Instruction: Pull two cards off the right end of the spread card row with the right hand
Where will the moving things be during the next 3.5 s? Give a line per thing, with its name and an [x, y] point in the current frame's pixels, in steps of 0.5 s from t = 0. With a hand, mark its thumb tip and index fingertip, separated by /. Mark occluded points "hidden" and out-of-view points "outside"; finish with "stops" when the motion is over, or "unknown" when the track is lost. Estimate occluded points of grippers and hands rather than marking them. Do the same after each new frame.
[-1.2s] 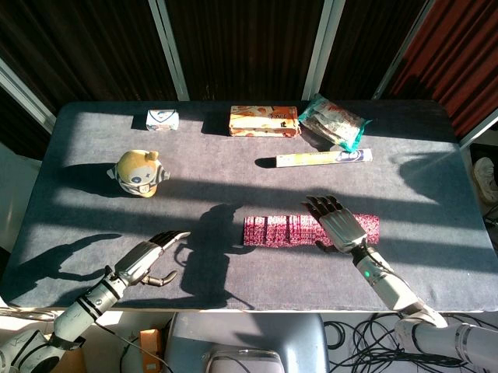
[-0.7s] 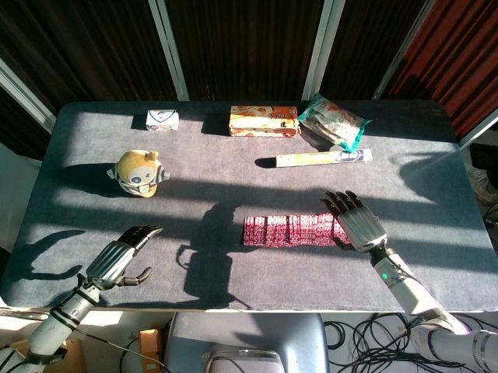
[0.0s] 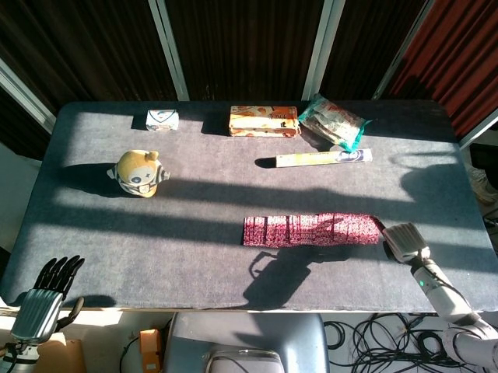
red patterned playing card: [369, 230] [370, 231] [397, 242] hidden hidden [411, 249] stops
red patterned playing card: [362, 229] [362, 229] [362, 229] [362, 229] [363, 226] [370, 219] [395, 205] [395, 205]
left robot hand: [82, 298]/[84, 259] [82, 299]/[86, 260] [83, 299]/[87, 260] [84, 299]/[87, 259] [83, 298]/[86, 258] [81, 296]/[84, 256] [80, 292]/[83, 252] [72, 291]/[72, 251]
right robot hand: [385, 242]/[373, 217] [381, 248]/[367, 228] [406, 260]/[394, 240] [400, 253]/[388, 234] [384, 242]/[371, 224] [383, 237]/[372, 219] [404, 224]/[396, 202] [405, 218]/[395, 188]

